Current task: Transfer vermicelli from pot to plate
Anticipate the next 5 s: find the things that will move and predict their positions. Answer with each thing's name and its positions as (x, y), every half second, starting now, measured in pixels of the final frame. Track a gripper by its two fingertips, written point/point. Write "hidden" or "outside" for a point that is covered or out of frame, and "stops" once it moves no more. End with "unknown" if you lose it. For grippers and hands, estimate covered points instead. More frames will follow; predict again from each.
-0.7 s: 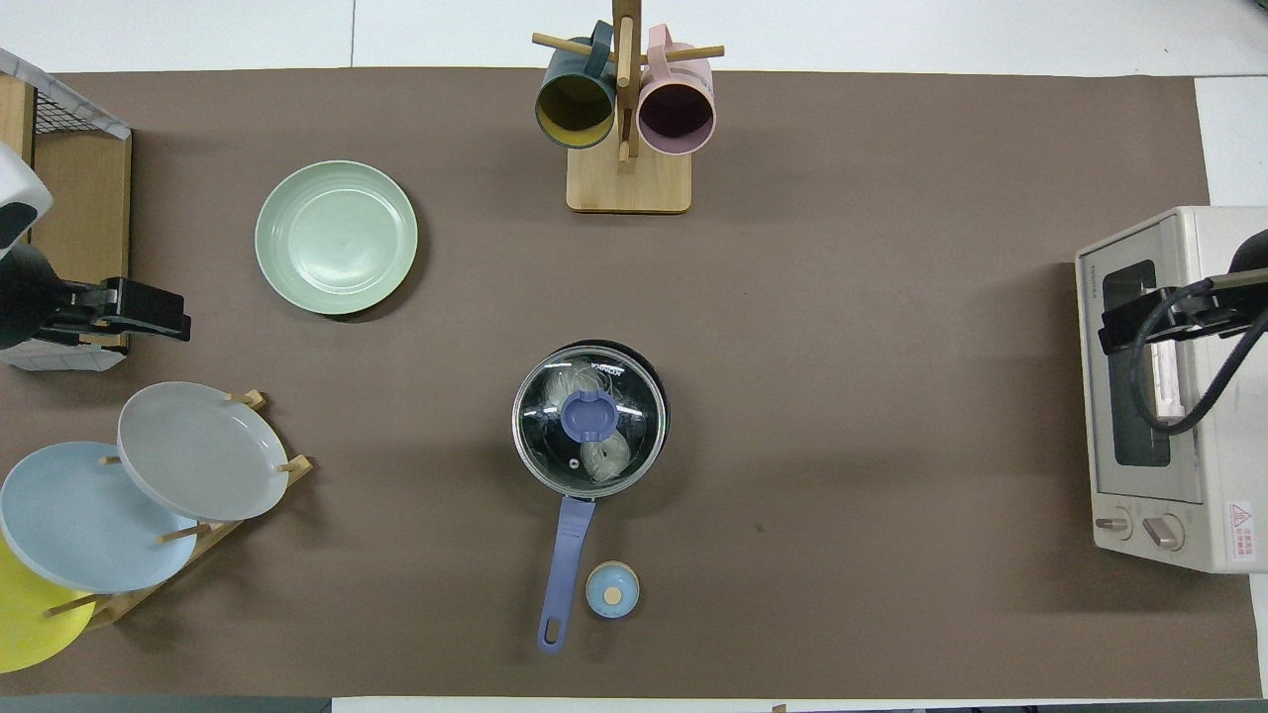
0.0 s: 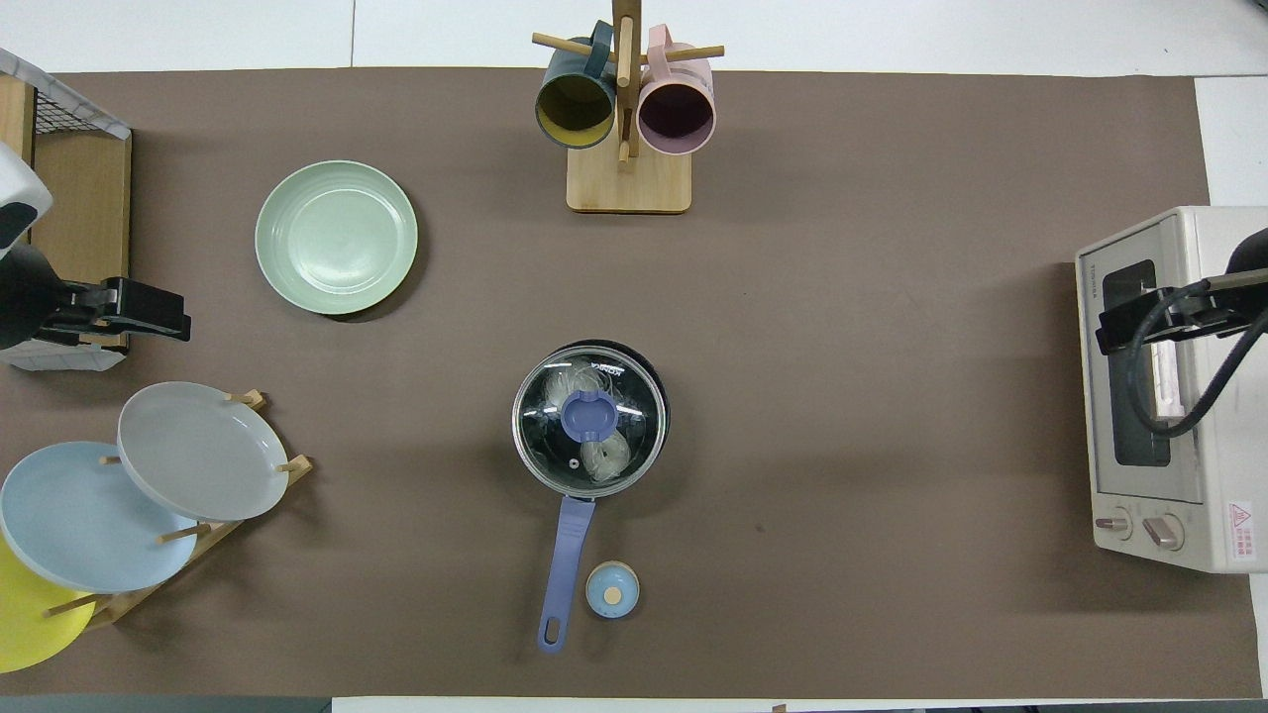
robot's right gripper: (1215, 325)/(1106, 341) (1084, 318)/(982, 339) (787, 362)/(689, 372) (642, 380)/(552, 379) (616, 400)/(535, 403) (616, 415)/(537, 423) (615, 415)/(547, 423) (620, 413)/(548, 423) (615, 415)/(559, 424) (625, 409)/(577, 420) (716, 342)/(667, 363)

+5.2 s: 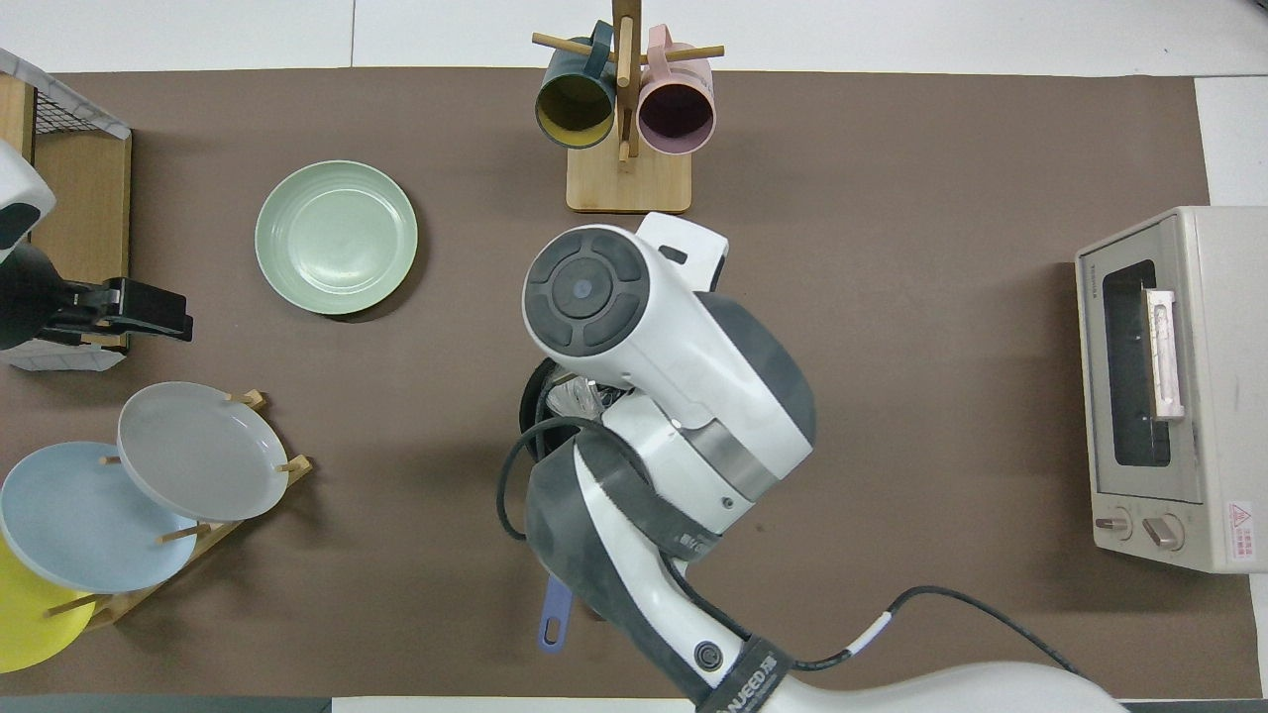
glass lid with blue knob: hidden (877, 270) (915, 274) (927, 286) stops
white vermicelli bundle: (590, 420) (590, 420) (590, 420) (590, 420) (592, 421) (439, 327) (340, 248) stops
robot's left gripper: (181, 325)/(75, 330) (476, 365)/(383, 376) (604, 396)/(530, 404) (617, 405)/(550, 411) (589, 399)/(576, 401) (423, 298)/(413, 301) (285, 208)/(277, 211) (327, 237)/(321, 239) (327, 235)/(296, 240) (228, 234)/(138, 248) (194, 320)/(92, 334)
robot's right gripper: (789, 302)/(741, 327) (941, 239)/(896, 268) (973, 256)/(932, 283) (972, 264)/(904, 300) (1023, 258)/(938, 285) (1151, 283)/(1044, 305) (1172, 340)/(1064, 358) (1178, 345)/(1071, 359) (1179, 346)/(1073, 359) (1201, 343)/(1092, 355) (1204, 336)/(1095, 348)

